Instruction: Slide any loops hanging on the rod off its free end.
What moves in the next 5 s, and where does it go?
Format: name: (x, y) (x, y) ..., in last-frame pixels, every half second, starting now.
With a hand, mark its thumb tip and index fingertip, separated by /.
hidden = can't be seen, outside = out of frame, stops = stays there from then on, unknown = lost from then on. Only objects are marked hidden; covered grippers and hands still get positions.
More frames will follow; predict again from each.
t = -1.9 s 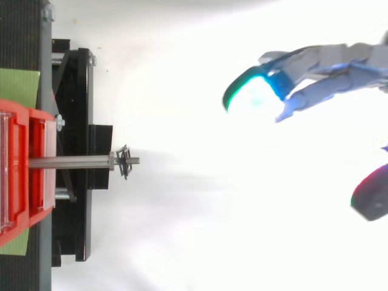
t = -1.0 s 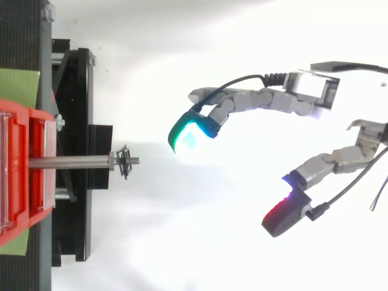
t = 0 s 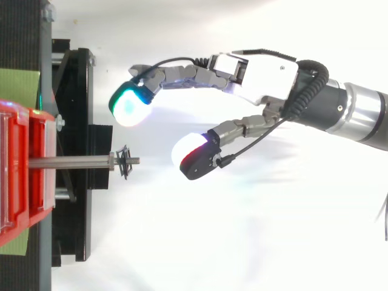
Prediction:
black rectangular loop: (124, 162) (124, 162) (124, 162) (124, 162) (124, 162) (124, 162) (124, 163) (131, 161) (133, 158) (133, 159) (142, 170)
black rectangular loop: (127, 161) (127, 161) (127, 161) (127, 161) (128, 162) (128, 162) (128, 162) (136, 162) (139, 160) (140, 162) (150, 171)
black rectangular loop: (123, 164) (123, 164) (123, 164) (123, 164) (123, 164) (123, 164) (124, 164) (130, 164) (132, 163) (131, 164) (142, 175)
robot hand with glowing fingertips: (178, 166)/(123, 124) (175, 181)/(117, 136) (165, 189)/(105, 143) (152, 189)/(90, 145) (147, 190)/(92, 151) (144, 193)/(101, 160) (140, 197)/(104, 170) (135, 191)/(122, 174) (135, 187)/(129, 174) (136, 189)/(131, 177) (145, 197)/(143, 186)

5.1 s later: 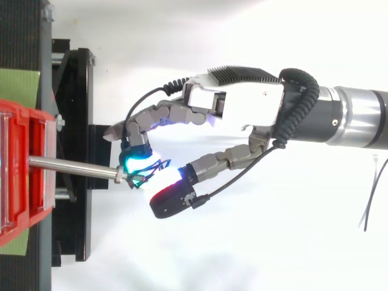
black rectangular loop: (145, 173) (167, 163) (190, 155) (218, 133) (226, 128) (242, 127) (193, 159) (175, 170) stops
black rectangular loop: (152, 173) (175, 165) (198, 158) (209, 145) (214, 139) (225, 134) (219, 132) (207, 153) (206, 159) stops
black rectangular loop: (145, 177) (166, 168) (188, 159) (203, 149) (204, 143) (208, 141) (212, 135) (208, 123) (212, 134) (211, 141) (214, 148)
threaded metal rod: (87, 170) (88, 165) (89, 162) stops
robot hand with glowing fingertips: (147, 198)/(146, 188) (170, 192)/(170, 183) (193, 185)/(194, 178) (210, 177)/(208, 169) (211, 181)/(209, 171) (214, 184)/(213, 171) (218, 172)/(216, 166) (214, 146)/(220, 155) (218, 155)/(221, 153) (216, 164)/(219, 159) (218, 173)/(223, 166)

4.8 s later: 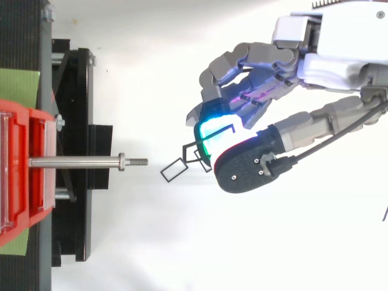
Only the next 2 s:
black rectangular loop: (209, 144) (222, 155) (264, 159) (269, 160) (265, 161)
robot hand with glowing fingertips: (213, 169)/(218, 164) (225, 179)/(231, 170) (268, 185)/(270, 171) (275, 189)/(274, 173) (272, 192)/(271, 175)

